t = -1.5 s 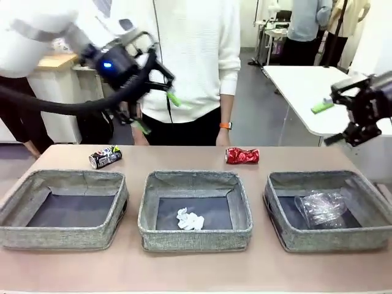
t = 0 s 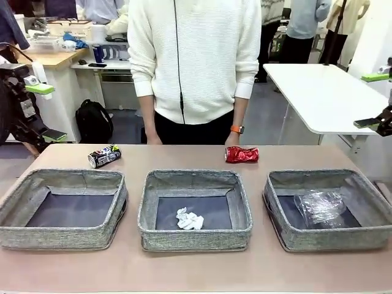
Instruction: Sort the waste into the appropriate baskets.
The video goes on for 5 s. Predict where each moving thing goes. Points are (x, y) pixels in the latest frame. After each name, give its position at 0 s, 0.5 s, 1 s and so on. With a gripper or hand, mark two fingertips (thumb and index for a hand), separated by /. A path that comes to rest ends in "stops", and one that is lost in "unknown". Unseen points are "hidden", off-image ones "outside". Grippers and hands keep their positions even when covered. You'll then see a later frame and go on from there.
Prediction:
hand on the left: (161, 151)/(157, 159) (159, 136)/(152, 145) (157, 122)/(148, 130) (152, 122)/(139, 132) (147, 122)/(130, 134) (145, 122)/(126, 135) (146, 123)/(127, 135) (146, 123)/(127, 136) (146, 123)/(127, 136) stops
robot's left gripper: (53, 94)/(66, 135) (52, 94)/(65, 136) (52, 94)/(65, 136) (52, 94)/(65, 136) (52, 94)/(65, 135) (63, 122)/(66, 143) (74, 131)/(67, 121) (92, 134)/(82, 118) (93, 146)/(88, 130) (104, 144)/(100, 130) (107, 154)/(102, 143)

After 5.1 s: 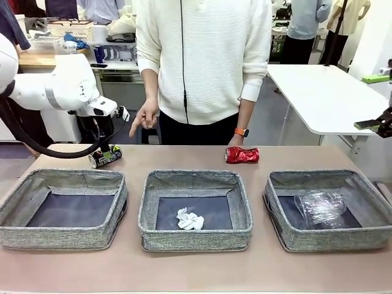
black and yellow drink can: (105, 157) (105, 156) (105, 156) (104, 155) (102, 154) (100, 148) (99, 127) (99, 116) (105, 107) (128, 75) (166, 48)
hand on the left: (149, 124)/(130, 137) (149, 124)/(130, 137) (148, 124)/(130, 137) (151, 127)/(139, 138) (156, 132)/(153, 141) (157, 138)/(159, 146) (149, 145)/(147, 154) (145, 149)/(141, 159) (149, 150)/(145, 159) (159, 150)/(155, 159) (163, 151)/(159, 159)
hand on the right: (228, 151)/(232, 160) (227, 151)/(231, 160) (226, 151)/(230, 160) (224, 151)/(228, 160) (221, 150)/(225, 159) (216, 150)/(220, 159) (213, 150)/(217, 159) (213, 150)/(216, 159) (217, 151)/(221, 159) (224, 151)/(228, 160) (228, 152)/(232, 160)
robot's left gripper: (107, 156)/(103, 145) (108, 161)/(104, 149) (108, 161)/(105, 152) (107, 158)/(106, 154) (103, 157)/(102, 154) (102, 151)/(100, 148) (106, 114)/(101, 115) (108, 116)/(102, 116) (112, 111)/(105, 112) (133, 81)/(122, 82) (184, 43)/(168, 47)

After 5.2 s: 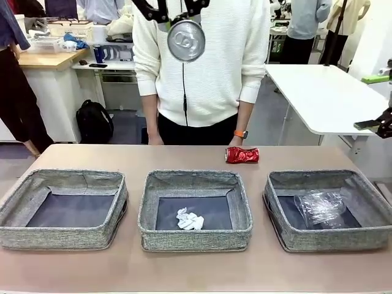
black and yellow drink can: (186, 39) (194, 34) (192, 31) (192, 31) (192, 31) (192, 32) (192, 36) (158, 73) (101, 134) (70, 171) (72, 188)
hand on the left: (164, 151)/(159, 159) (165, 151)/(160, 159) (166, 150)/(162, 159) (152, 146)/(140, 155) (137, 141)/(118, 151) (125, 138)/(100, 148) stops
robot's left gripper: (195, 40)/(179, 44) (201, 38)/(184, 42) (200, 36)/(183, 40) (200, 36)/(183, 40) (200, 36)/(183, 40) (200, 36)/(183, 40) (200, 36)/(184, 40) (167, 66)/(154, 68) (91, 148)/(79, 150) (77, 169)/(65, 172) (91, 162)/(59, 170)

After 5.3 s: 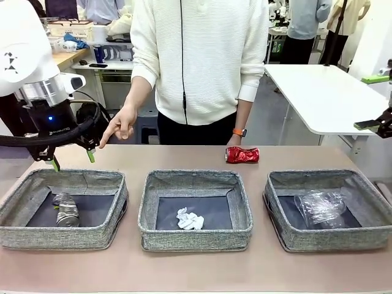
black and yellow drink can: (67, 212) (75, 210) (77, 209) stops
hand on the left: (124, 138)/(100, 148) (159, 128)/(162, 132) (153, 139)/(152, 145) (146, 149)/(141, 158) (151, 149)/(146, 158) (164, 150)/(159, 159) stops
hand on the right: (227, 151)/(230, 160) (223, 151)/(227, 159) (218, 150)/(221, 159) (213, 150)/(216, 159) (218, 151)/(222, 159) (228, 152)/(232, 160) (227, 140)/(234, 151) (227, 128)/(236, 142) (226, 119)/(238, 134) stops
robot's left gripper: (91, 161)/(62, 168) (102, 149)/(65, 160) (111, 70)/(92, 105) (69, 69)/(67, 115) (74, 54)/(73, 101) stops
robot's right gripper: (358, 125)/(363, 82) (358, 125)/(363, 82) (358, 125)/(363, 82) (358, 124)/(363, 82) (358, 125)/(363, 82) (358, 125)/(363, 82) (358, 125)/(363, 82) (358, 125)/(363, 82) (358, 125)/(363, 82) (358, 125)/(363, 82) (313, 117)/(298, 95)

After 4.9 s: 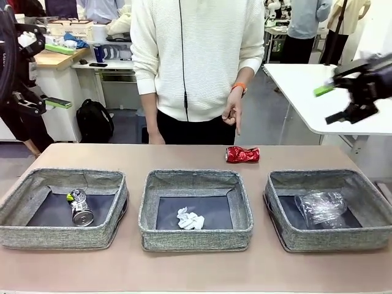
robot's right gripper: (327, 121)/(316, 94) (281, 118)/(263, 116) (293, 131)/(280, 144) (291, 132)/(279, 147) (260, 137)/(257, 153) (258, 139)/(258, 155) (250, 143)/(251, 159) (246, 149)/(247, 164) (245, 153)/(247, 167) (246, 161)/(247, 164) (247, 161)/(247, 165)

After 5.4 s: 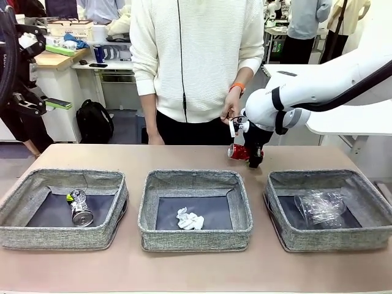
dented red soda can: (246, 154) (267, 139) (280, 122) (273, 112) (255, 86) (222, 39) (205, 22) (205, 35) (204, 34) (205, 30) (205, 31)
hand on the left: (164, 149)/(160, 157) (160, 150)/(156, 158) (153, 150)/(148, 159) (146, 150)/(142, 159) (148, 150)/(144, 159) (158, 151)/(153, 159) (165, 151)/(161, 159) (165, 151)/(161, 159) (165, 151)/(160, 159) (164, 151)/(160, 159) (167, 145)/(165, 152)
hand on the right: (222, 118)/(236, 135) (224, 133)/(233, 141) (222, 147)/(227, 152) (219, 150)/(223, 158) (220, 151)/(224, 159) (227, 151)/(230, 160) stops
robot's right gripper: (247, 164)/(247, 164) (261, 156)/(261, 156) (279, 137)/(279, 137) (278, 141)/(278, 141) (251, 107)/(251, 107) (203, 64)/(203, 64) (191, 48)/(191, 48) (195, 63)/(195, 63) stops

